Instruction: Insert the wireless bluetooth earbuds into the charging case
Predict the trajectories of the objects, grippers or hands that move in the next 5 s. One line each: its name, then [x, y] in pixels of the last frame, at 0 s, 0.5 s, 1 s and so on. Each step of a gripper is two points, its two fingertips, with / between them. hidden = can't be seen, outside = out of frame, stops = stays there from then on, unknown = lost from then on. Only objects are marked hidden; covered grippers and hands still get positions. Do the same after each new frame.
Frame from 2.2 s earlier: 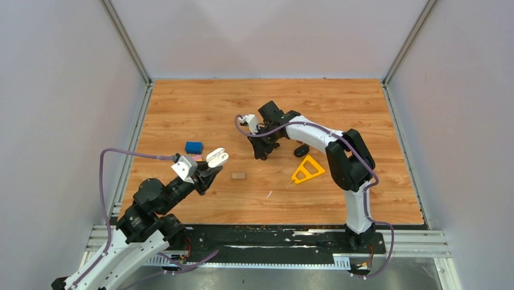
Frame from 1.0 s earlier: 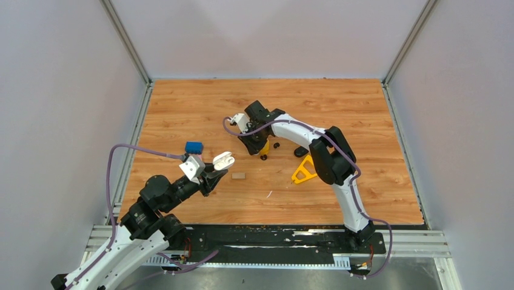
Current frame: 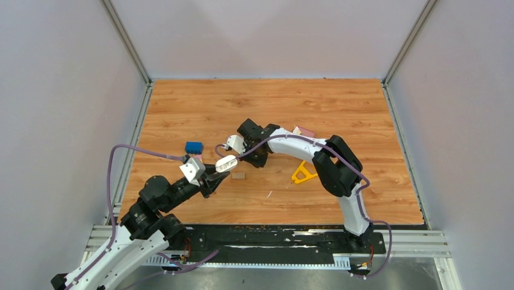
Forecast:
white charging case: [226, 163] [226, 165] [232, 172] [240, 179] [242, 183] [243, 183] [244, 183] [240, 178] [231, 172] [233, 173] [235, 174]
robot's left gripper: [225, 165]/[229, 170] [225, 164]/[229, 169] [229, 169]/[232, 174] [239, 179]/[241, 185] [243, 182]/[245, 188] [243, 183]/[245, 189] [244, 185]/[245, 191] [242, 182]/[244, 189] [231, 174]/[234, 180] [234, 176]/[236, 182] [235, 177]/[237, 183]
robot's right gripper: [257, 167]/[257, 166] [252, 157]/[252, 155] [255, 148]/[256, 144] [265, 170]/[261, 152] [255, 190]/[250, 172] [247, 188]/[244, 172] [246, 180]/[243, 165] [261, 149]/[256, 135] [255, 140]/[255, 133] [251, 143]/[251, 137] [249, 149]/[249, 143]

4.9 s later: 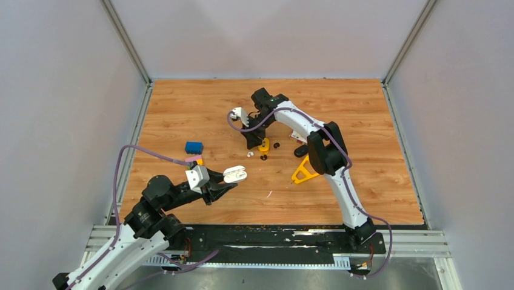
robot's right gripper: [249, 148]/[249, 142] [250, 150]/[250, 144] [250, 152]/[250, 147] [251, 153]/[250, 149] [252, 155]/[252, 151] [254, 157]/[254, 156] [259, 150]/[259, 150] [270, 146]/[270, 145] [249, 172]/[248, 172] [236, 170]/[235, 169] [233, 172]/[233, 171]

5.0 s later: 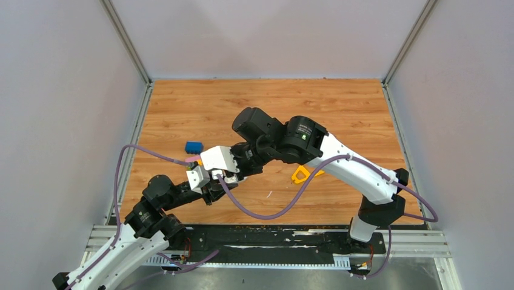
white charging case: [234, 175] [234, 175] [234, 175] [234, 175] [234, 175] [234, 175] hidden hidden hidden [235, 173] [253, 167]
robot's left gripper: [235, 177]/[238, 183] [235, 177]/[238, 183] [235, 176]/[237, 183] [235, 176]/[237, 183] [235, 179]/[237, 185] [235, 178]/[237, 184] [235, 177]/[237, 183] [235, 177]/[238, 183] [236, 178]/[238, 184] [232, 173]/[236, 178] [252, 170]/[255, 173]
robot's right gripper: [233, 172]/[233, 171] [232, 174]/[232, 174] [229, 174]/[229, 173] [228, 176]/[227, 175] [229, 177]/[229, 176] [230, 176]/[229, 174] [232, 176]/[231, 173] [251, 185]/[244, 162] [251, 192]/[242, 169] [273, 171]/[270, 146] [310, 172]/[318, 154]

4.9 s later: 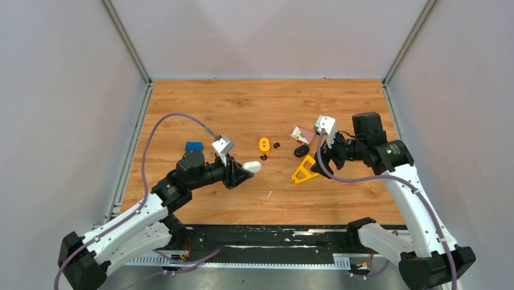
white charging case: [251, 167] [262, 169] [262, 172] stops
robot's left gripper: [250, 170]/[253, 174] [264, 173]/[268, 173] [262, 180]/[266, 179] [242, 174]/[261, 176] [226, 156]/[246, 164] [208, 153]/[230, 162] [219, 155]/[237, 167] [229, 161]/[245, 176] stops
robot's right gripper: [310, 169]/[319, 150] [304, 170]/[314, 156] [304, 171]/[313, 155] [303, 171]/[312, 156] [303, 171]/[314, 155] [305, 147]/[315, 144] [306, 140]/[307, 129] [304, 147]/[301, 139] [303, 156]/[299, 147] [306, 158]/[301, 148] [305, 158]/[302, 150]

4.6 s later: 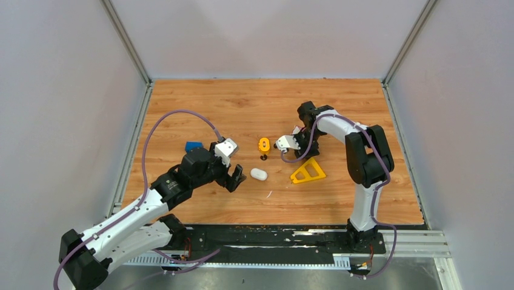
black charging case: [302, 152] [299, 148] [292, 155] [287, 161] [287, 163] [287, 163] [268, 180] [272, 182] [275, 181] stops
robot's left gripper: [230, 162]/[245, 177] [231, 162]/[245, 176] [245, 165]/[255, 169] [272, 165]/[283, 169] [280, 158]/[290, 161] [288, 161]/[293, 162] [264, 178]/[267, 184] [269, 179]/[271, 186] [276, 178]/[278, 185] [275, 171]/[280, 183] [280, 181]/[284, 194]
robot's right gripper: [307, 158]/[301, 148] [304, 157]/[301, 149] [290, 160]/[289, 148] [290, 169]/[290, 157] [291, 170]/[291, 158] [291, 170]/[291, 158] [286, 181]/[283, 163] [283, 186]/[279, 174] [282, 185]/[280, 177] stops

